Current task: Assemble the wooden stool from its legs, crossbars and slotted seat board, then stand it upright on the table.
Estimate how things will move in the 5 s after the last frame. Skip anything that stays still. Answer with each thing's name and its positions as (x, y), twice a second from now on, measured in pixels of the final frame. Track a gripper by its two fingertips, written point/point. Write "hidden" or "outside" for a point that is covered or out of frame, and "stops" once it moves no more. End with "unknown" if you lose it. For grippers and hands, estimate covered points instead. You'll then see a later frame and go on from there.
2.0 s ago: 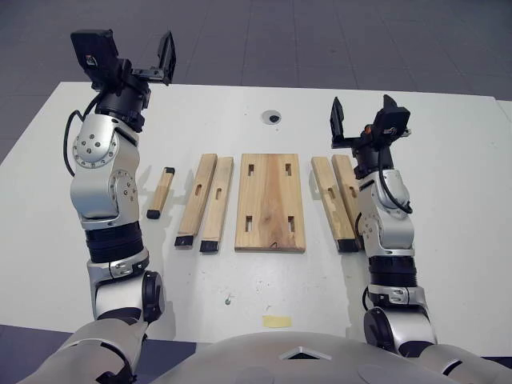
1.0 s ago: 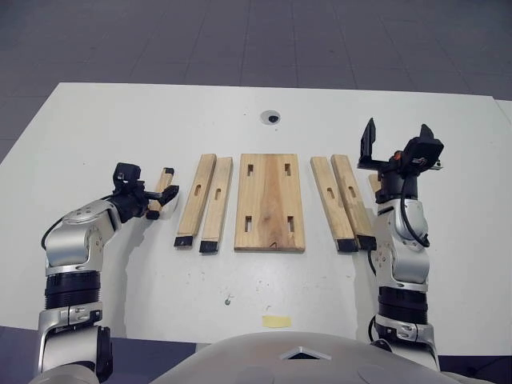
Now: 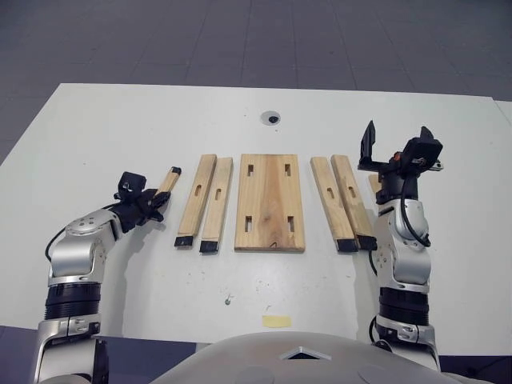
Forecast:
short wooden crossbar with two black ends: (166, 190) (247, 98) (274, 134) (286, 131) (308, 141) (353, 173) (359, 172) (351, 171) (345, 170) (341, 170) (339, 170)
left gripper: (155, 190)/(170, 193) (236, 100)/(250, 110) (269, 129)/(282, 142) (269, 125)/(283, 140) (260, 113)/(276, 132) (179, 63)/(217, 73) (176, 72)/(221, 83) (171, 67)/(220, 79) (169, 64)/(219, 76) (170, 64)/(220, 76) (172, 68)/(222, 78)
right gripper: (372, 120)/(423, 126) (290, 91)/(317, 102) (282, 85)/(302, 94) (285, 105)/(296, 113) (310, 117)/(320, 123) (355, 153)/(364, 159) (359, 153)/(368, 156) (347, 152)/(356, 152) (340, 139)/(357, 137) (335, 108)/(368, 101) (332, 37)/(387, 28)

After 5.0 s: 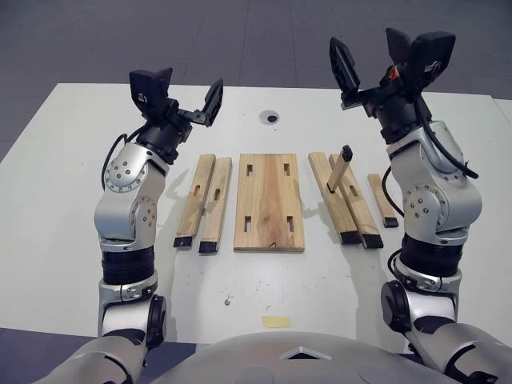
short wooden crossbar with two black ends: (339, 170) (340, 171) (340, 171) (347, 169) (346, 169) (338, 161) (332, 140) (326, 120) (293, 126) (272, 110) (255, 87)
slotted wooden leg with black tip: (334, 198) (334, 198) (334, 198) (333, 198) (331, 198) (325, 186) (313, 157) (302, 128) (265, 128) (238, 111) (216, 89)
left gripper: (172, 68)/(222, 78) (170, 74)/(219, 84) (164, 77)/(213, 86) (165, 81)/(213, 91) (167, 85)/(214, 96) (180, 83)/(222, 90) (208, 72)/(237, 71) (237, 61)/(251, 52) (246, 74)/(268, 60) (223, 61)/(244, 46) (194, 39)/(208, 24)
right gripper: (332, 37)/(387, 28) (318, 98)/(363, 89) (382, 42)/(435, 42) (331, 160)/(372, 155) (316, 208)/(348, 202) (317, 201)/(346, 195) (309, 181)/(336, 173) (301, 161)/(326, 152) (272, 165)/(296, 152) (280, 172)/(308, 158) (298, 178)/(331, 164)

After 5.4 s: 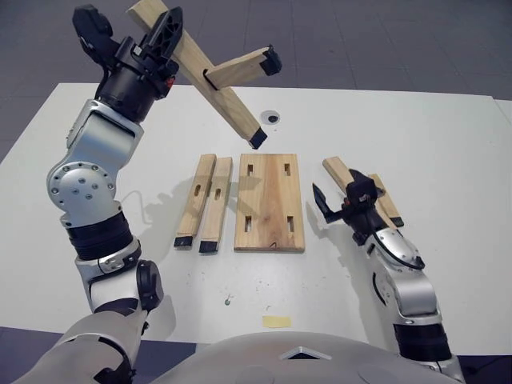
short wooden crossbar with two black ends: (242, 69) (215, 107) (187, 134) (182, 160) (182, 163) (180, 160) (178, 164) (192, 171) (207, 180) (246, 181) (254, 181)
slotted wooden leg with black tip: (197, 199) (182, 194) (173, 190) stops
slotted wooden leg with black tip: (217, 204) (201, 198) (191, 195) stops
wooden seat board with four slots: (270, 202) (250, 201) (238, 201) (238, 201) (238, 201) (234, 200) (235, 200) (235, 199) (237, 197) (262, 193) (268, 192)
slotted wooden leg with black tip: (198, 70) (177, 101) (151, 126) (150, 155) (151, 158) (147, 156) (146, 159) (156, 154) (168, 162) (206, 160) (213, 159)
left gripper: (171, 22)/(180, 7) (153, 58)/(163, 45) (128, 87)/(138, 75) (126, 118)/(136, 110) (126, 122)/(134, 114) (122, 120)/(132, 112) (121, 122)/(131, 116) (140, 111)/(151, 112) (154, 122)/(166, 125) (206, 129)/(221, 132) (190, 136)/(210, 139)
right gripper: (313, 183)/(350, 169) (289, 205)/(323, 186) (283, 215)/(316, 194) (293, 207)/(328, 188) (296, 205)/(331, 186) (291, 205)/(326, 185) (290, 205)/(325, 185) (287, 207)/(322, 186) (284, 201)/(319, 181) (284, 194)/(318, 172) (284, 195)/(319, 174)

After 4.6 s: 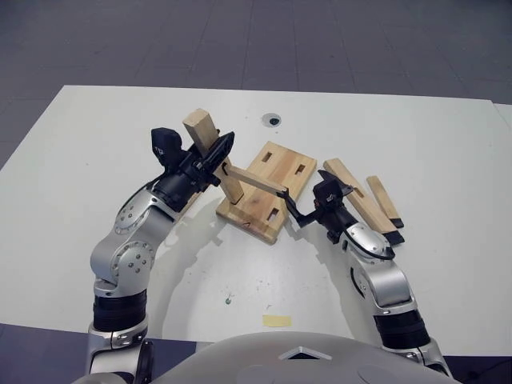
short wooden crossbar with two black ends: (255, 181) (254, 182) (253, 182) (253, 182) (253, 182) (253, 182) (254, 182) (253, 182) (270, 192) (287, 201) (289, 202)
slotted wooden leg with black tip: (174, 190) (173, 190) (173, 190) (173, 190) (166, 185) (162, 182) (170, 174) (204, 64) (247, 86) (290, 108) (296, 114)
wooden seat board with four slots: (268, 192) (268, 192) (267, 192) (267, 192) (267, 192) (267, 192) (267, 192) (267, 192) (273, 194) (278, 197) (278, 197)
slotted wooden leg with black tip: (214, 158) (212, 160) (210, 161) (210, 161) (210, 161) (210, 161) (210, 161) (210, 161) (222, 176) (234, 190) (235, 192)
left gripper: (218, 130)/(234, 133) (182, 138)/(204, 141) (146, 146)/(175, 149) (146, 172)/(173, 182) (144, 184)/(168, 198) (142, 187)/(160, 201) (154, 181)/(170, 190) (178, 92)/(201, 105) (216, 108)/(236, 124) (254, 123)/(270, 144) (257, 126)/(273, 148)
right gripper: (284, 192)/(318, 170) (284, 195)/(319, 174) (285, 198)/(320, 178) (285, 198)/(321, 178) (284, 198)/(319, 178) (282, 198)/(318, 178) (286, 190)/(323, 175) (340, 61)/(355, 67) (334, 50)/(350, 58) (327, 38)/(344, 48) (326, 65)/(341, 72)

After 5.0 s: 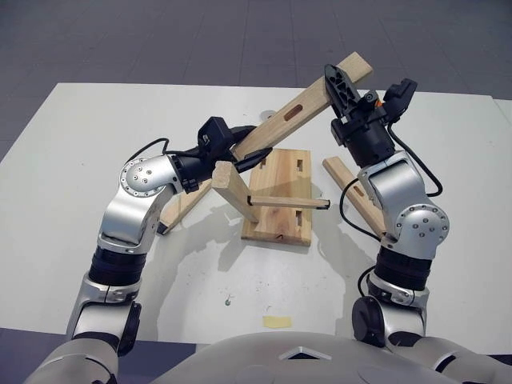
short wooden crossbar with two black ends: (289, 202) (288, 202) (289, 202) (292, 200) (302, 194) (317, 181) (325, 172) (325, 173) (327, 173) (324, 170) (322, 163)
slotted wooden leg with black tip: (296, 114) (362, 89) (392, 112) (388, 137) (383, 140) (379, 139) (387, 138) (379, 147) (377, 151) (372, 148) (369, 135)
wooden seat board with four slots: (278, 197) (278, 197) (280, 197) (281, 196) (287, 194) (295, 187) (298, 183) (298, 183) (297, 182) (296, 182) (294, 180)
slotted wooden leg with black tip: (235, 192) (234, 191) (236, 191) (239, 190) (252, 187) (270, 180) (279, 176) stops
left gripper: (257, 126)/(273, 148) (222, 81)/(246, 113) (199, 77)/(222, 125) (238, 137)/(241, 188) (261, 145)/(267, 179) (283, 141)/(294, 165) (291, 135)/(305, 158) (294, 136)/(308, 158) (297, 137)/(311, 160) (295, 135)/(311, 158) (292, 133)/(308, 155)
right gripper: (326, 65)/(341, 72) (406, 50)/(416, 58) (431, 77)/(440, 84) (420, 105)/(429, 112) (408, 107)/(419, 113) (391, 106)/(407, 112) (388, 107)/(410, 111) (376, 117)/(399, 120) (372, 123)/(396, 125) (366, 119)/(391, 120) (360, 106)/(388, 107)

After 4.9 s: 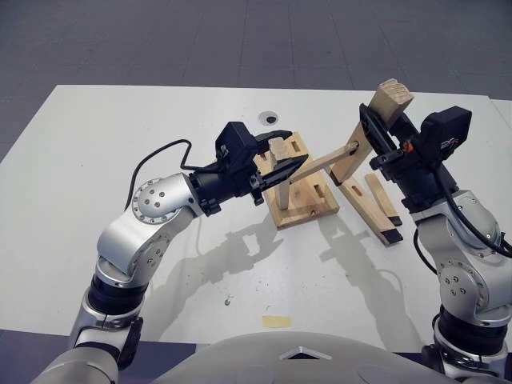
short wooden crossbar with two black ends: (322, 162) (319, 165) (315, 167) (309, 166) (299, 159) (294, 156) (283, 160) (281, 158) (324, 150) (349, 143) (353, 140)
slotted wooden leg with black tip: (370, 134) (364, 141) (357, 148) (348, 149) (341, 142) (338, 141) (329, 146) (327, 150) (357, 127) (370, 116) (370, 114)
wooden seat board with four slots: (294, 180) (292, 180) (290, 181) (285, 178) (277, 171) (274, 166) (273, 166) (274, 166) (286, 168) (295, 170) (296, 170)
slotted wooden leg with black tip: (280, 174) (278, 174) (277, 174) (271, 170) (259, 162) (252, 158) (242, 157) (238, 153) (297, 160) (334, 163) (342, 163)
slotted wooden leg with black tip: (361, 201) (359, 201) (356, 201) (356, 201) (360, 200) (361, 200) (361, 200) (363, 201) (369, 197) (370, 192) (369, 190)
short wooden crossbar with one black end: (383, 200) (380, 200) (377, 200) (376, 200) (381, 199) (382, 199) (382, 199) (386, 201) (386, 200) (391, 201) (394, 202)
left gripper: (292, 133)/(308, 155) (290, 133)/(306, 155) (288, 134)/(304, 155) (278, 127)/(296, 149) (255, 101)/(290, 132) (240, 81)/(282, 110) (227, 64)/(273, 89) (204, 49)/(253, 63) (167, 29)/(217, 31) (155, 29)/(207, 28) (162, 40)/(212, 39)
right gripper: (361, 104)/(389, 105) (358, 113)/(383, 113) (355, 122)/(376, 122) (346, 124)/(367, 125) (334, 120)/(356, 120) outside (327, 38)/(370, 46) (408, 0)/(428, 4) (393, 70)/(442, 65) (384, 80)/(427, 69) (345, 126)/(375, 102)

